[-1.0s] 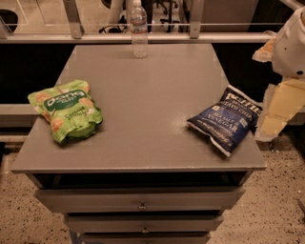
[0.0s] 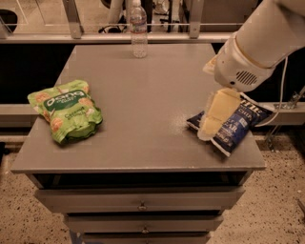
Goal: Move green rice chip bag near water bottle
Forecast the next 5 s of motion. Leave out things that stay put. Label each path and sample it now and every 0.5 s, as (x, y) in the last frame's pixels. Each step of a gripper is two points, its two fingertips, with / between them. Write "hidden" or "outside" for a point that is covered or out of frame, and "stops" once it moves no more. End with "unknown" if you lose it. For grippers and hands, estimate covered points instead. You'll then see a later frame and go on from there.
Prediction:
green rice chip bag: (67, 111) (67, 111) (67, 111) (67, 111) (67, 111) (66, 110) (66, 108) (79, 99) (94, 92) (116, 79) (126, 77)
robot gripper: (204, 137)/(205, 70) (180, 131)/(185, 67) (139, 126)/(147, 66) (98, 126)/(108, 71) (73, 133)/(86, 82) (69, 135)/(80, 91) (69, 132)/(76, 102) (79, 123)/(86, 97) (91, 116)/(97, 91) (110, 101)/(116, 78) (119, 99)/(125, 76)

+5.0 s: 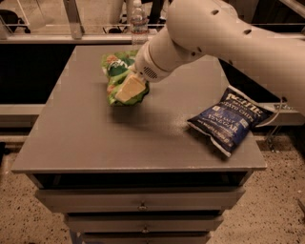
green rice chip bag: (126, 77) (154, 65) (166, 56) (171, 49) (176, 42) (172, 44) (168, 46) stops
robot gripper: (119, 99)/(125, 76) (146, 84)/(151, 63) (158, 74)/(163, 54) (162, 66)/(167, 48) (167, 59)/(172, 42) (163, 60)/(168, 44) (159, 61)/(164, 46) (157, 61)/(161, 47) (156, 61)/(161, 46) (152, 66)/(164, 40) (155, 68)/(171, 35)

